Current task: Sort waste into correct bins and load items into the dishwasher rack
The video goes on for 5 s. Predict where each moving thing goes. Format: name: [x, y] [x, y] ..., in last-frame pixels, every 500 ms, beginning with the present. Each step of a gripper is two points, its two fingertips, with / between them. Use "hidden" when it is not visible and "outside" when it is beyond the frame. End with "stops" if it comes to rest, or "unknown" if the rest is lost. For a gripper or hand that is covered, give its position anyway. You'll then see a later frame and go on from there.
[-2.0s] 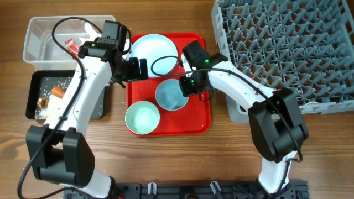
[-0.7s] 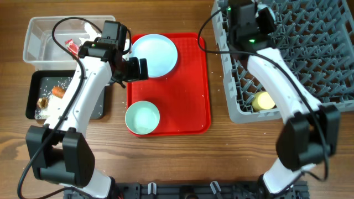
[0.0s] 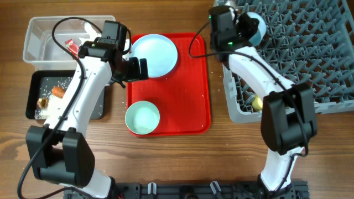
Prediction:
light blue bowl: [253, 29] [242, 44] [241, 48] hidden [241, 48] [241, 48] [241, 48] [241, 48] hidden [241, 48] [241, 48]
mint green bowl: [142, 117] [142, 117] [142, 117] [142, 117] [142, 117] [142, 117] [142, 117] [147, 116] [181, 82] [252, 44] hidden
robot's left gripper: [120, 78]/[146, 75] [120, 78]/[146, 75] [120, 78]/[146, 75] [120, 78]/[146, 75] [120, 78]/[146, 74] [97, 72]/[124, 63] [58, 71]/[85, 54] [59, 71]/[85, 54] [60, 71]/[87, 54] [81, 67]/[108, 53] [120, 62]/[148, 56]
robot's right gripper: [255, 23]/[257, 20] [237, 32]/[252, 13] [232, 34]/[250, 15] [218, 30]/[245, 13] [176, 60]/[201, 52] [164, 83]/[185, 79] [158, 113]/[167, 111] [162, 114]/[164, 114] [187, 92]/[187, 92] [287, 45]/[287, 45] [317, 14]/[317, 14]

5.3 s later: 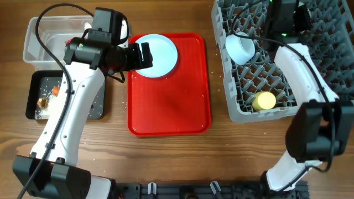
light blue plate: [153, 56] [153, 56] [153, 56] [153, 56] [153, 56] [153, 56] [153, 56] [153, 56] [156, 59] [167, 64] [185, 53]
robot's right gripper: [306, 14]/[306, 14] [298, 21]/[298, 21] [270, 41]/[283, 29] [263, 40]/[283, 21] [250, 29]/[276, 12] [173, 33]/[198, 22] [162, 48]/[183, 50] [165, 60]/[180, 61] [176, 67]/[180, 68] [194, 70]/[194, 70] [202, 55]/[202, 55]

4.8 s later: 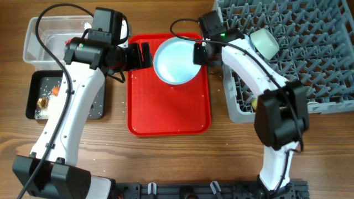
light blue plate: [178, 61] [196, 41] [236, 36] [275, 31] [305, 29] [303, 36] [303, 40] hidden hidden [303, 40] [303, 40]
robot's right gripper: [201, 58]/[202, 59] [226, 35]/[227, 35] outside outside [336, 23]/[336, 23] [323, 26]/outside [316, 12]/[353, 17] [262, 23]/[301, 19] [250, 34]/[286, 27] [250, 26]/[288, 14] [245, 85]/[279, 76]

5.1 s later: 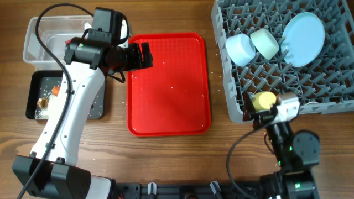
robot's left gripper: [124, 63]/[152, 58] [124, 63]/[152, 58] [124, 63]/[152, 58] [124, 63]/[152, 58] [123, 58]/[151, 54] [102, 33]/[136, 38] [92, 87]/[124, 91] [92, 98]/[123, 102] [95, 102]/[124, 105] [98, 105]/[126, 107] [98, 105]/[126, 107]
robot's right gripper: [246, 92]/[279, 84] [232, 108]/[261, 97] [222, 119]/[249, 101] stops

